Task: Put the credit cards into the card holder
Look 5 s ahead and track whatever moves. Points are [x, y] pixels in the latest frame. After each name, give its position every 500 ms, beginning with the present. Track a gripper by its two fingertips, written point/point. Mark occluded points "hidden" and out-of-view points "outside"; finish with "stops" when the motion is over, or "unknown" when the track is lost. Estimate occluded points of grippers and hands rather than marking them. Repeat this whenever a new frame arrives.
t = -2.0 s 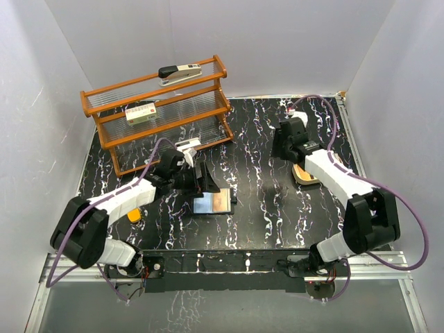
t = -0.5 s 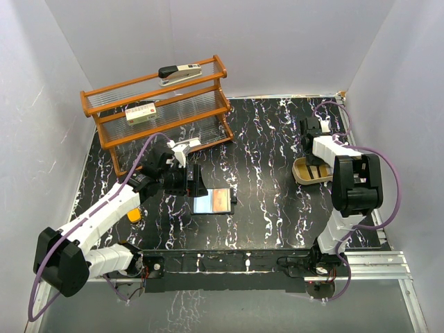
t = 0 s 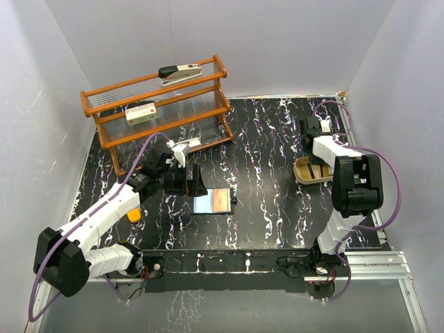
gold credit card with black stripe: hidden hidden [326, 167] [325, 167] [325, 166] [324, 163] [282, 153] [230, 175] [213, 190] [221, 196] [222, 196]
robot's left gripper: [186, 190]/[207, 192] [187, 190]/[207, 192] [187, 190]/[207, 192] [183, 190]/[204, 190] [183, 190]/[204, 190] [185, 191]/[204, 191] [194, 198]/[196, 198] [192, 207]/[196, 206] [193, 207]/[196, 206] stops
robot's right gripper: [324, 164]/[335, 164] [325, 163]/[334, 163] [327, 161]/[331, 161] [324, 156]/[325, 156] [324, 157]/[326, 157] [320, 151]/[322, 151] [278, 142]/[280, 143] [226, 173]/[227, 173] [213, 187]/[214, 187] [223, 189]/[224, 189] [221, 191]/[223, 191]

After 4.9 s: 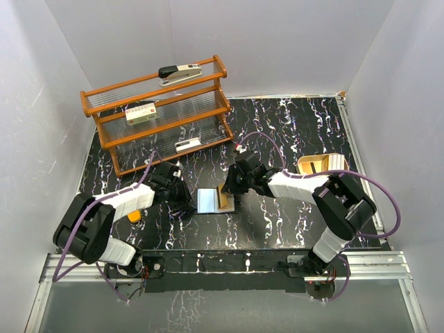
robot's right gripper: [221, 191]/[223, 191] [221, 193]/[223, 193] [221, 193]/[222, 193] [219, 193]/[220, 193] [218, 193]/[220, 194] [221, 190]/[230, 191] [217, 191]/[227, 193] [212, 194]/[221, 195] [208, 195]/[217, 196] [210, 194]/[220, 196] [212, 197]/[217, 197]

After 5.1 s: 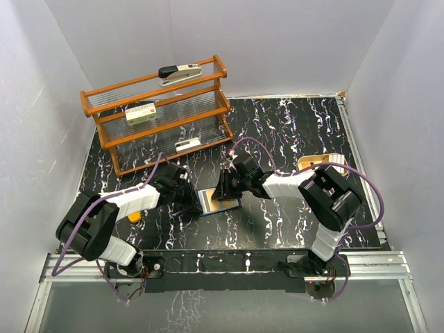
orange-gold credit card: [327, 164] [327, 164] [327, 164] hidden [327, 164] [327, 164] [327, 165] [327, 166] [328, 166] [322, 162] [287, 145]
robot's left gripper: [202, 210]/[203, 210] [199, 210]/[200, 210] [191, 196]/[205, 193] [181, 191]/[204, 190] [178, 189]/[201, 189] [177, 188]/[200, 189] [176, 188]/[200, 189] [176, 188]/[199, 189] [176, 188]/[199, 189] [176, 188]/[199, 189] [181, 191]/[202, 191]
robot's right gripper: [212, 197]/[217, 198] [211, 198]/[218, 198] [232, 175]/[244, 174] [288, 151]/[303, 151] [316, 154]/[332, 154] [323, 161]/[338, 161] [326, 163]/[338, 163] [330, 163]/[339, 163] [333, 160]/[337, 160] [325, 152]/[327, 152] [289, 128]/[291, 128]

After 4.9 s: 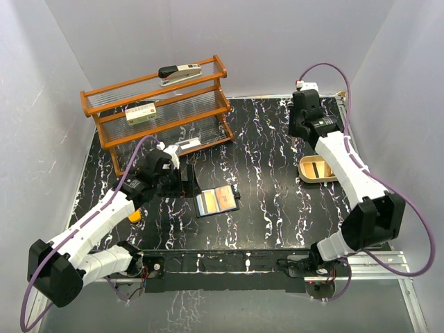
orange-gold credit card: [293, 142] [249, 163] [238, 178] [232, 183] [226, 189] [216, 197] [208, 198] [209, 200] [210, 202] stops
robot's left gripper: [179, 191]/[201, 191] [196, 193]/[210, 190] [212, 188]/[216, 185] [220, 182]/[221, 180] [220, 184]/[220, 184] [211, 194]/[212, 193] [202, 193]/[203, 193] [202, 196]/[203, 195] [205, 198]/[205, 197] [206, 200]/[206, 199] [205, 202]/[206, 201]
robot's right gripper: [295, 129]/[297, 129] [251, 156]/[253, 156] [237, 174]/[238, 174] [233, 177]/[233, 177] [231, 180]/[233, 181] [237, 181]/[246, 183] [234, 180]/[243, 180] [230, 191]/[237, 190] stops

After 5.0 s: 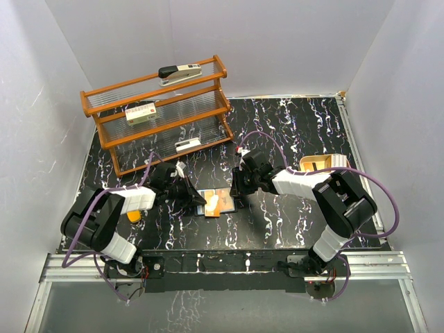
black card holder with clear sleeves: [216, 201] [216, 201] [216, 201] [216, 201] [216, 200] [215, 200] [211, 201] [205, 203] [200, 204] stops
gold credit card with black stripe: [207, 202] [207, 201] [207, 201] [207, 200] [207, 200] [206, 199] [203, 201] [197, 203] [191, 206] stops
robot's left gripper: [205, 202]/[206, 201] [206, 198]/[207, 198] [207, 197]/[208, 196] [209, 194]/[209, 194] [209, 194]/[211, 193] [208, 195]/[211, 193] [212, 198]/[214, 196] [207, 201]/[213, 197] [195, 201]/[204, 195] [181, 201]/[193, 194] [177, 205]/[190, 197]
robot's right gripper: [231, 194]/[235, 193] [232, 196]/[237, 195] [231, 196]/[237, 195] [231, 196]/[237, 195] [234, 198]/[241, 196] [234, 201]/[240, 199] [228, 205]/[233, 203] [229, 206]/[235, 203] [224, 201]/[228, 194] [219, 202]/[220, 193] [218, 204]/[218, 195]

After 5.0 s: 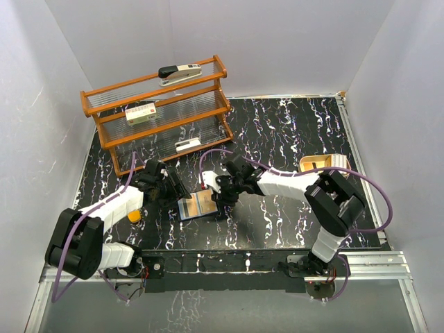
black card holder with clear sleeves: [198, 205] [199, 205] [199, 205] [201, 203] [202, 203] [203, 203] [203, 203] [201, 202] [201, 202] [206, 201] [210, 200]
gold credit card with black stripe: [190, 207] [190, 207] [191, 206] [193, 204] [194, 204] [195, 203] [195, 203] [194, 203] [196, 203] [198, 200] hidden
robot's left gripper: [177, 205]/[190, 197] [178, 205]/[191, 197] [177, 204]/[190, 196] [172, 201]/[185, 193] [177, 202]/[189, 194] [181, 200]/[192, 193] [181, 200]/[192, 193] [180, 200]/[190, 192] [184, 200]/[193, 191] [194, 195]/[198, 188] [203, 196]/[206, 192]

